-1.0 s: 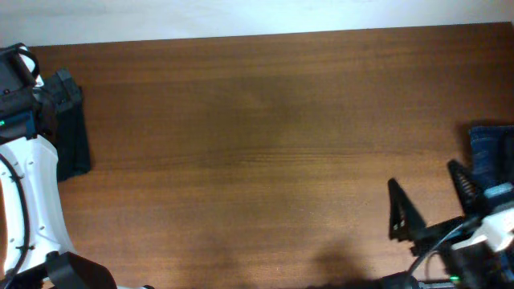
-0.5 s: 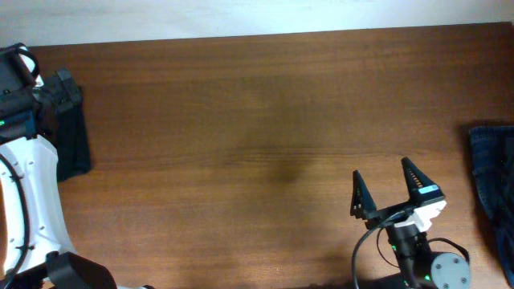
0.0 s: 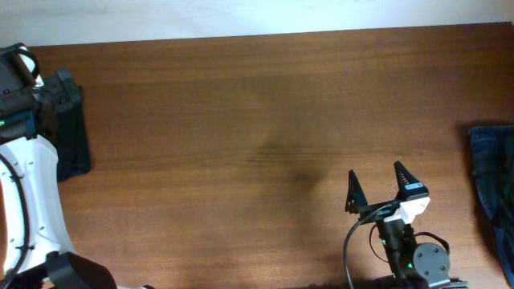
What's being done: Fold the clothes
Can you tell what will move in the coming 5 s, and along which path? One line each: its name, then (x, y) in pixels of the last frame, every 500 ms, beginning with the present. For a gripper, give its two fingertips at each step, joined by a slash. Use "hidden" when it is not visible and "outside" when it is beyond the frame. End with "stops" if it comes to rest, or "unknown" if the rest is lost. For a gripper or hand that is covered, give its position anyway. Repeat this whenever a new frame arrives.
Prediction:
robot's left gripper: (21, 103)/(67, 84) (21, 103)/(67, 84) (21, 103)/(67, 84) (21, 103)/(67, 84) (22, 103)/(67, 84) (66, 83)/(119, 73) (79, 134)/(136, 127) (119, 171)/(165, 169) (133, 173)/(177, 176) (138, 183)/(180, 185) (134, 185)/(177, 187)
robot's right gripper: (353, 171)/(396, 163) (348, 175)/(388, 168) stops

